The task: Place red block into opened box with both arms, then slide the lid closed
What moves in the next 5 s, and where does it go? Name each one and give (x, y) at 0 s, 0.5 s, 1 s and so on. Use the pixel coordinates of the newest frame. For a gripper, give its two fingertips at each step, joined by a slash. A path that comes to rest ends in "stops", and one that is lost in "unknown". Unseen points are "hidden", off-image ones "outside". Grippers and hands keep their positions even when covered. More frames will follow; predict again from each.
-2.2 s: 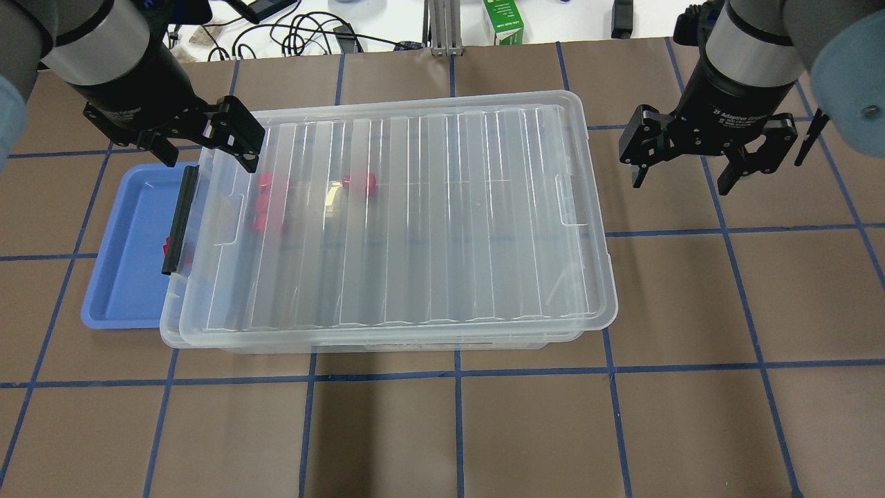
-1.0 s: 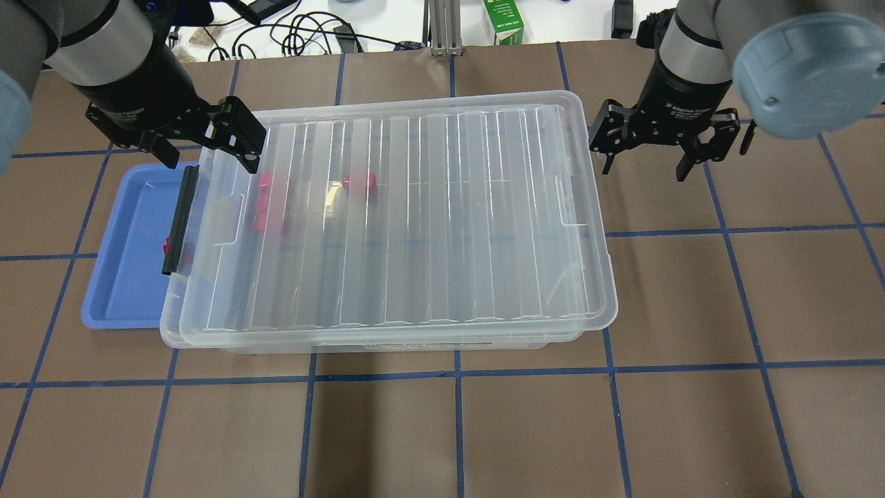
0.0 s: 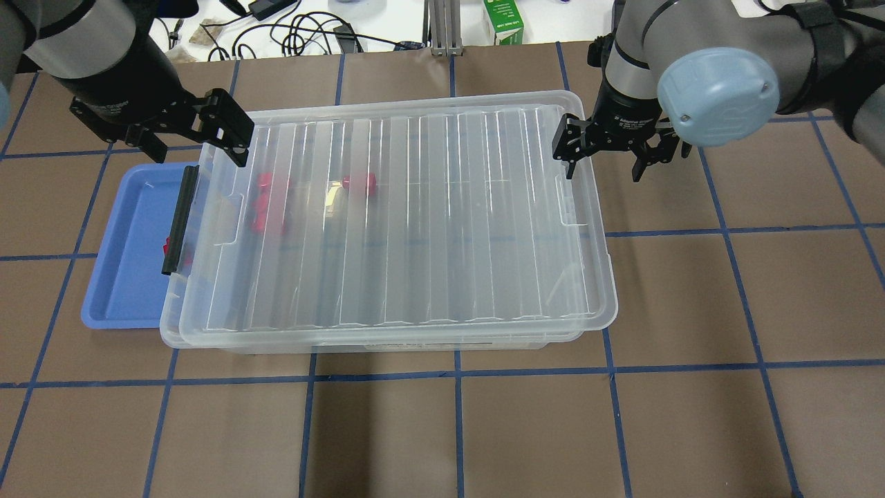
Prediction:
clear plastic lid: (397, 216) (397, 216) (397, 216) (397, 216) (406, 215) (421, 213) (447, 210) (471, 207) (488, 207) (497, 207) (507, 205)
robot's left gripper: (167, 158)/(242, 161) (83, 143)/(162, 135) outside/(73, 159) (37, 217)/(99, 194) (76, 247)/(133, 227) (87, 242)/(141, 223) (107, 251)/(158, 233) (125, 258)/(173, 241) (143, 259)/(188, 241) (152, 258)/(195, 240) (155, 254)/(197, 236)
robot's right gripper: (571, 174)/(632, 177) (570, 180)/(629, 182) (573, 177)/(632, 180) (575, 180)/(633, 181) (585, 180)/(643, 180) (603, 177)/(661, 176) (625, 172)/(684, 171) (655, 167)/(714, 166) (666, 168)/(725, 165) (675, 169)/(734, 163) (688, 168)/(748, 162)

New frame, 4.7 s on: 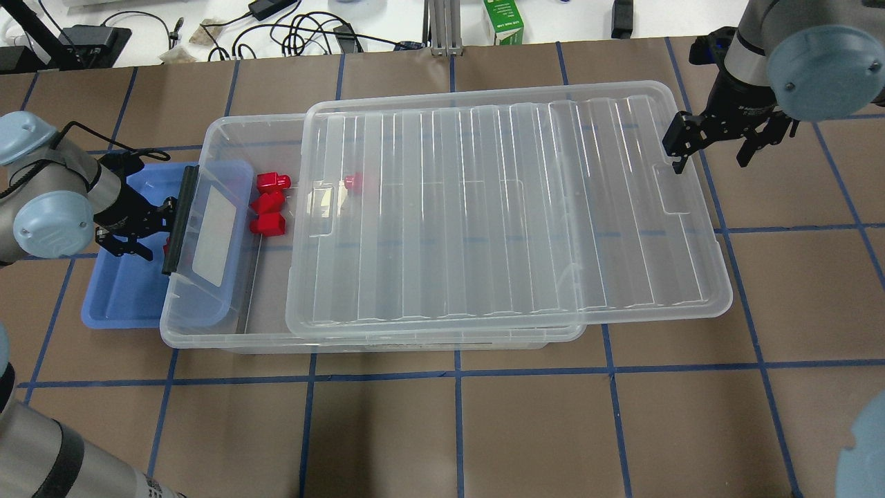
clear plastic lid: (501, 206) (513, 205) (519, 204) stops
red block: (174, 248) (174, 248) hidden hidden (137, 215) (106, 177) (135, 179) (191, 198) (246, 217) (257, 227) (262, 236)
robot's left gripper: (152, 256)/(195, 238) (157, 253)/(199, 233) (164, 252)/(197, 237) (159, 238)/(176, 231) (128, 219)/(146, 211) (87, 179)/(107, 171) (158, 152)/(180, 145) (228, 186)/(249, 181) (243, 211)/(263, 209) (249, 217)/(268, 216) (255, 228)/(274, 227)
robot's right gripper: (679, 169)/(738, 162) (693, 169)/(752, 161) (696, 168)/(755, 161) (702, 167)/(761, 160) (703, 162)/(763, 155) (707, 152)/(769, 145) (719, 148)/(786, 141) (733, 146)/(805, 138) stops

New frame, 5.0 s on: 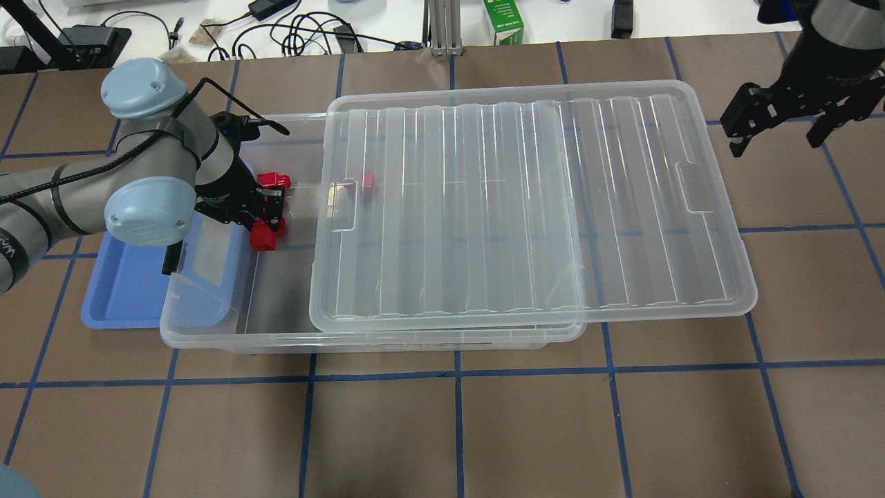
red block: (263, 237) (266, 244) (270, 253) (277, 255) (284, 258) stops
robot's left gripper: (256, 229)/(274, 227) (260, 237)/(278, 236) (263, 246)/(281, 245) (266, 248)/(286, 246) (259, 245)/(291, 242) (239, 217)/(286, 212) (203, 190)/(260, 184) (180, 170)/(250, 162) (177, 167)/(249, 160) (181, 172)/(252, 164) (183, 173)/(254, 165)
robot's right gripper: (736, 151)/(808, 142) (741, 152)/(812, 142) (746, 144)/(816, 133) (738, 131)/(805, 120) (735, 126)/(800, 115) (730, 120)/(794, 110) (722, 125)/(783, 115) (718, 133)/(778, 123) (713, 139)/(773, 130) (708, 140)/(766, 132) (702, 141)/(760, 133)

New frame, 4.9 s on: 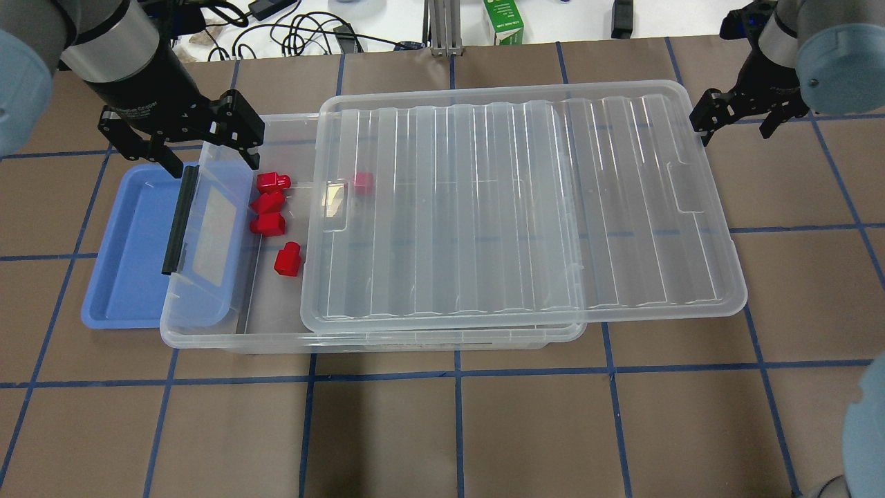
clear plastic lid: (516, 203) (510, 203) (500, 205) (489, 206) (479, 206) (468, 206) (458, 206) (449, 206) (443, 206) (435, 206) (426, 206)
robot's right gripper: (703, 141)/(761, 133) (698, 142)/(755, 135) (688, 146)/(745, 139) (679, 151)/(735, 144) (665, 153)/(720, 147) (657, 158)/(711, 151) (650, 161)/(703, 154) (639, 162)/(692, 155) (634, 163)/(688, 155) (627, 164)/(680, 156) (616, 165)/(669, 157)

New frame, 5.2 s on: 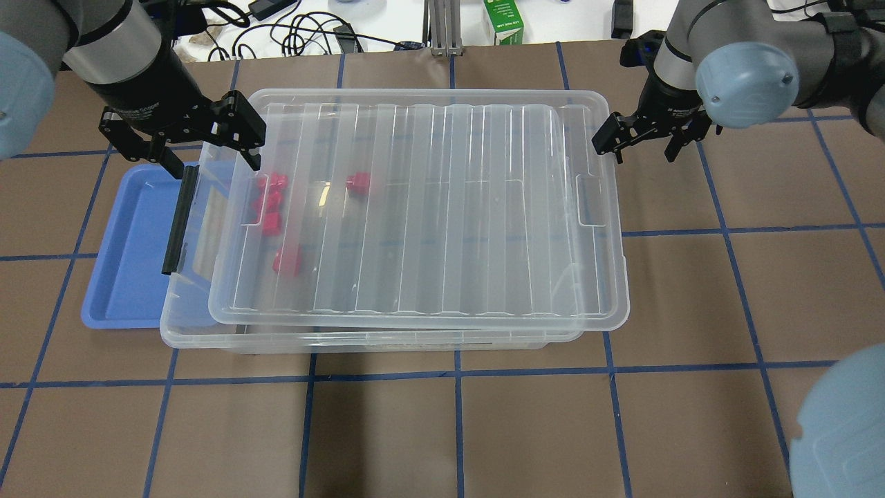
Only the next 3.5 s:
robot's left gripper: (184, 174)/(254, 165) (183, 173)/(254, 165) (181, 169)/(253, 161) (188, 167)/(261, 160) (188, 166)/(261, 160) (177, 154)/(252, 152) stops
robot's right gripper: (614, 165)/(666, 157) (615, 160)/(668, 152) (618, 157)/(672, 149) (627, 154)/(684, 146) (646, 156)/(713, 154) (634, 172)/(708, 173) (625, 175)/(700, 176) (624, 175)/(699, 175)

